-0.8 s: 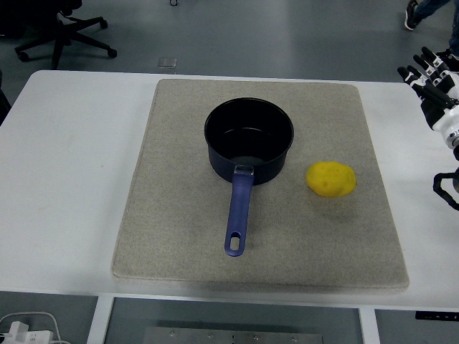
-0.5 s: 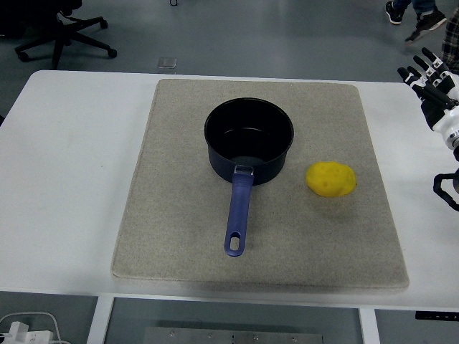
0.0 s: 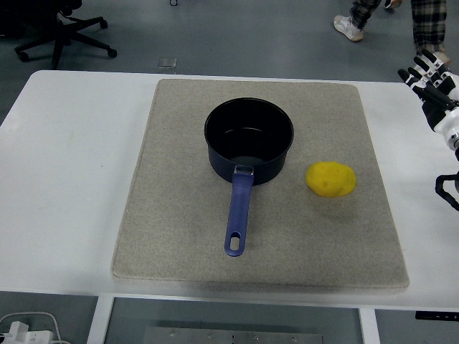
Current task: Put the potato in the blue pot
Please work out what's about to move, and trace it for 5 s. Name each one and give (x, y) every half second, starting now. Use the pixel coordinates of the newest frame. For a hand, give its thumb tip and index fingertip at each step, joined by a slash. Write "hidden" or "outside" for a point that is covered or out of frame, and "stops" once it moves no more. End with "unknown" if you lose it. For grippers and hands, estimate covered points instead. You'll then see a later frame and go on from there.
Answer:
black and white robot hand: (400, 72)/(424, 51) (396, 74)/(420, 52) (394, 71)/(416, 41) (404, 80)/(419, 32) (403, 125)/(402, 68) (384, 163)/(366, 109) (364, 177)/(344, 127) (347, 189)/(326, 141) (338, 194)/(318, 146) (331, 198)/(312, 150) (328, 201)/(309, 157)

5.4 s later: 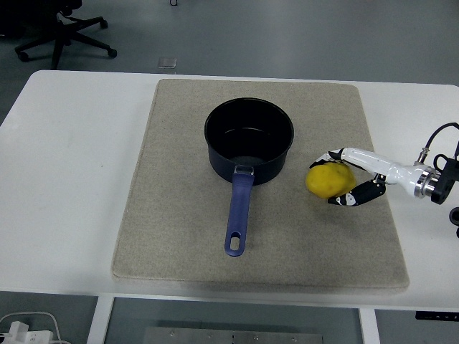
yellow potato: (331, 181) (332, 175) (362, 139) (385, 91) (332, 78) (242, 85) (241, 101) (247, 118) (244, 130) (233, 142) (233, 142)
black and white robot hand: (329, 201)/(311, 167) (329, 195)/(312, 162) (358, 160)/(341, 125) (379, 114)/(363, 75) (329, 103)/(308, 64) (244, 109)/(217, 74) (242, 123)/(218, 90) (248, 137)/(229, 103) (258, 132)/(239, 91) (270, 118)/(247, 68) (314, 77)/(317, 32)

